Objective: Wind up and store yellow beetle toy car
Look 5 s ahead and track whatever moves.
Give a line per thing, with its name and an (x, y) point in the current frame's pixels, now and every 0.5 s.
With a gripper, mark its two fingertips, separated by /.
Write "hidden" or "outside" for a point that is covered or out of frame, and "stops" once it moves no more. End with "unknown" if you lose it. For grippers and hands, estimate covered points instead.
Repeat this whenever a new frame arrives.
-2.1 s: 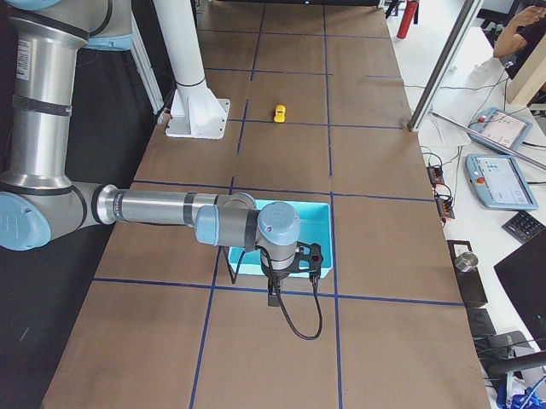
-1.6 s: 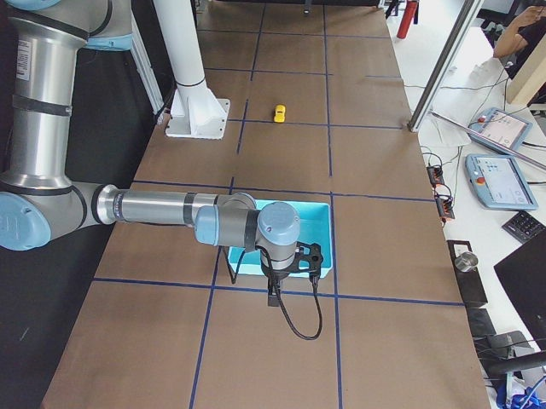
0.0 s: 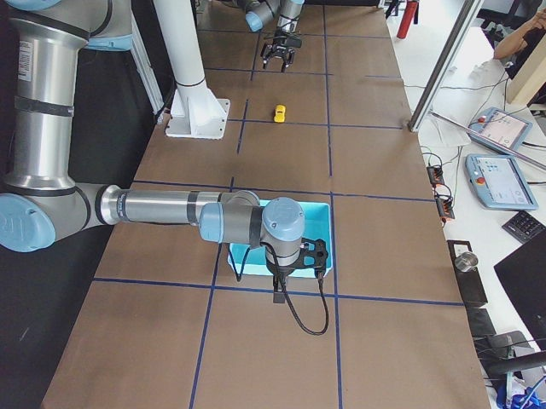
robot's left gripper: (281, 74)/(264, 72) (285, 88)/(267, 86) (289, 94)/(270, 92) (291, 98)/(273, 96) (290, 107)/(272, 106) (290, 113)/(272, 112) (285, 117)/(267, 115) (285, 119)/(268, 117) (283, 120)/(271, 119) (285, 119)/(275, 118) (293, 121)/(283, 121)

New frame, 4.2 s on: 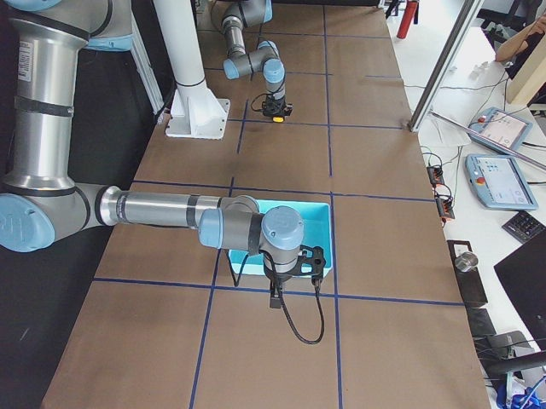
yellow beetle toy car: (278, 113) (284, 116) (290, 118) (291, 118) (291, 118) (292, 118) (292, 118) (293, 117) (293, 115) (293, 113) (293, 111)
robot's left gripper: (282, 120)/(272, 120) (288, 118)/(278, 118) (295, 124)/(284, 125) (297, 125)/(287, 125) (296, 125)/(285, 125) (295, 126)/(285, 125) (296, 125)/(286, 125) (297, 124)/(287, 124) (297, 121)/(287, 122) stops

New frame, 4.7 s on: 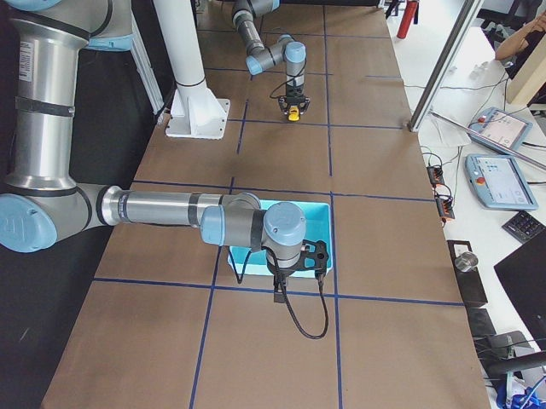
yellow beetle toy car: (293, 112) (293, 110) (292, 108) (292, 106) (291, 105) (291, 103) (290, 101) (291, 99) (291, 97) (290, 96) (290, 103)
robot's left gripper: (297, 119)/(287, 120) (297, 117)/(287, 117) (296, 114)/(286, 114) (295, 113)/(285, 113) (294, 112)/(284, 112) (293, 110)/(284, 110) (293, 109)/(283, 109) (294, 106)/(284, 106) (293, 104)/(284, 104) stops

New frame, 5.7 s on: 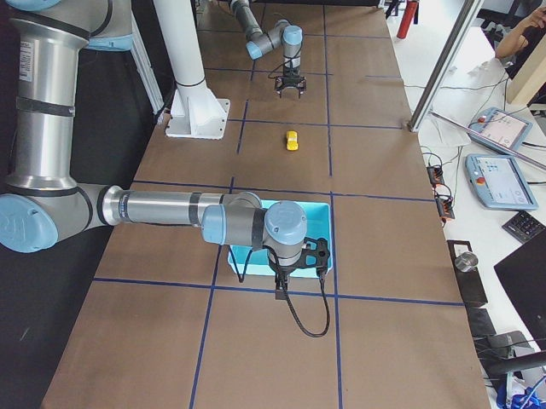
yellow beetle toy car: (292, 141) (294, 166) (295, 184) stops
robot's left gripper: (296, 100)/(279, 100) (297, 99)/(280, 99) (304, 87)/(287, 88) (315, 61)/(300, 63) (316, 37)/(305, 41) (310, 18)/(301, 23) (306, 5)/(303, 12) outside/(304, 1) stops
robot's right gripper: (284, 260)/(282, 291) (283, 261)/(281, 292) (283, 260)/(281, 291) (284, 260)/(282, 291) (290, 254)/(292, 285) (293, 236)/(304, 264) (296, 212)/(315, 232) (304, 187)/(326, 199) (298, 169)/(321, 174) (286, 164)/(308, 164) (284, 169)/(305, 165)

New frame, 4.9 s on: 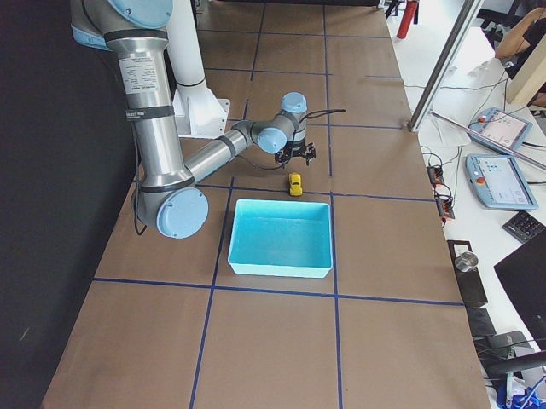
yellow beetle toy car: (295, 184) (295, 184) (295, 184) (295, 184) (295, 184) (296, 184) (297, 185) (293, 181) (288, 176) (284, 202) (280, 228)
robot's right gripper: (284, 167)/(306, 165) (281, 173)/(302, 169) (280, 178)/(301, 175) (281, 182)/(302, 179) (283, 183)/(304, 181) (284, 185)/(304, 183) (290, 185)/(301, 184) (293, 182)/(304, 181) (282, 178)/(294, 177) (265, 211)/(277, 211) (270, 241)/(282, 241)

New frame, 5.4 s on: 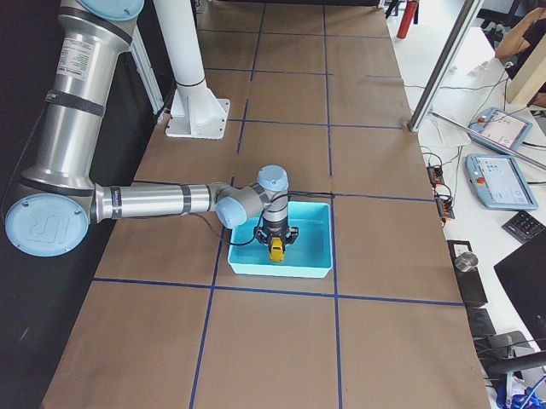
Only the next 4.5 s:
robot's right gripper: (271, 248)/(283, 249) (275, 247)/(287, 248) (275, 245)/(287, 245) (275, 245)/(286, 245) (269, 241)/(290, 243) (266, 227)/(292, 231) (260, 242)/(285, 256) (252, 264)/(263, 293) (261, 269)/(256, 301) (269, 269)/(259, 300)

